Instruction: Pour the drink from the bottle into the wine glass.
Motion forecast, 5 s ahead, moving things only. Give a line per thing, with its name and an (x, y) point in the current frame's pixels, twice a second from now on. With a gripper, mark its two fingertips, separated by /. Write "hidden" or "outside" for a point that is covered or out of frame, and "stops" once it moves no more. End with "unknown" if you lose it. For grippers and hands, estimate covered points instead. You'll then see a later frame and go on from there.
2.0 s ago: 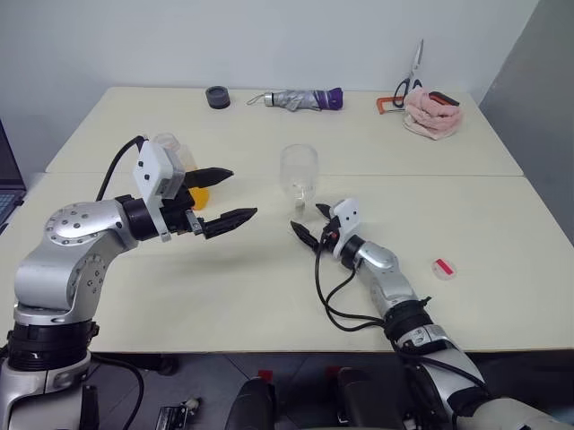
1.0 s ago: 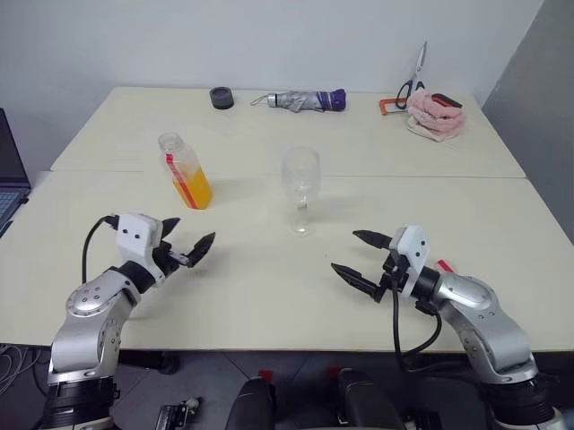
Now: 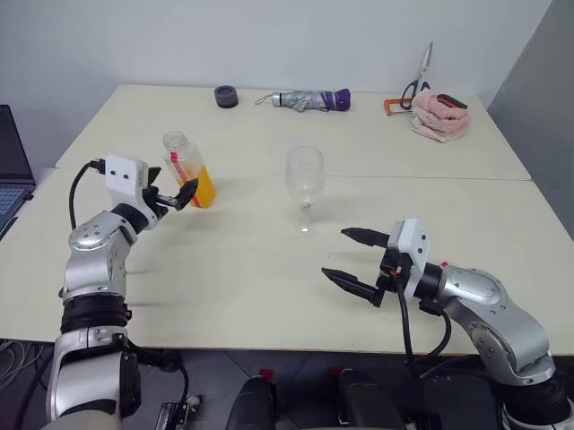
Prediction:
clear bottle of orange drink: (190, 170) (190, 170) (190, 170) (189, 169) (214, 147) (252, 124) (277, 126) (280, 125) (279, 121) (277, 117) (275, 111)
left gripper: (161, 168)/(198, 178) (166, 159)/(203, 169) (171, 156)/(201, 164) (171, 157)/(199, 162) (198, 136)/(224, 143) (244, 109)/(268, 129) (280, 109)/(289, 138) (290, 112)/(288, 141) (290, 110)/(286, 138) (289, 107)/(284, 135) (287, 101)/(282, 129)
right gripper: (321, 269)/(341, 231) (318, 265)/(338, 227) (315, 261)/(334, 221) (312, 259)/(331, 217) (322, 239)/(347, 199) (328, 211)/(360, 177) (326, 219)/(357, 186) (346, 216)/(376, 183) stops

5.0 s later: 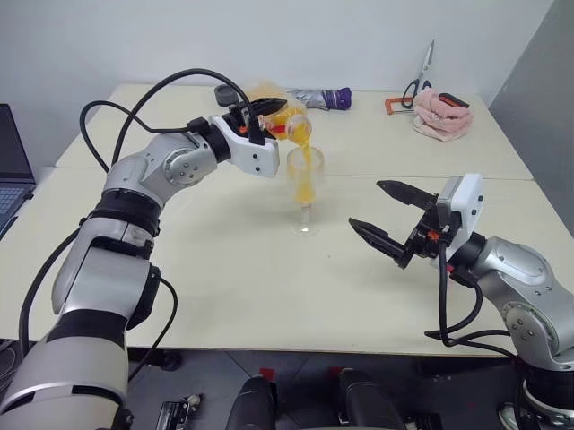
clear bottle of orange drink: (275, 111) (272, 106) (273, 100) (272, 101) (271, 99) (273, 100) (270, 107) (233, 141) (195, 174) (182, 185) (180, 187)
left gripper: (287, 101)/(282, 129) (284, 96)/(278, 125) (284, 89)/(277, 119) (283, 90)/(276, 120) (283, 88)/(275, 117) (284, 90)/(277, 119) (277, 93)/(275, 121) (227, 127)/(239, 145) (178, 162)/(204, 168) (162, 173)/(193, 179) (158, 177)/(196, 184)
right gripper: (348, 219)/(377, 183) (348, 219)/(376, 183) (347, 220)/(375, 185) (347, 221)/(374, 185) (344, 224)/(370, 187) (344, 225)/(370, 187) (341, 229)/(367, 191) (326, 249)/(347, 208) (312, 270)/(328, 225) (303, 264)/(319, 219) (300, 255)/(316, 210)

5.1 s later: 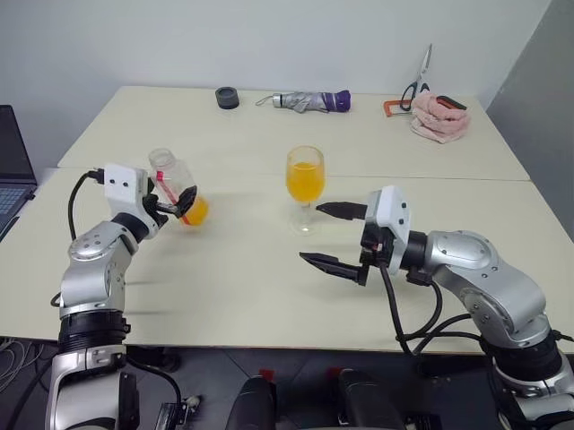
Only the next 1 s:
left gripper: (157, 177)/(196, 185) (149, 187)/(188, 196) (138, 219)/(180, 220)
right gripper: (300, 254)/(316, 208) (313, 256)/(335, 216) (368, 236)/(402, 223)

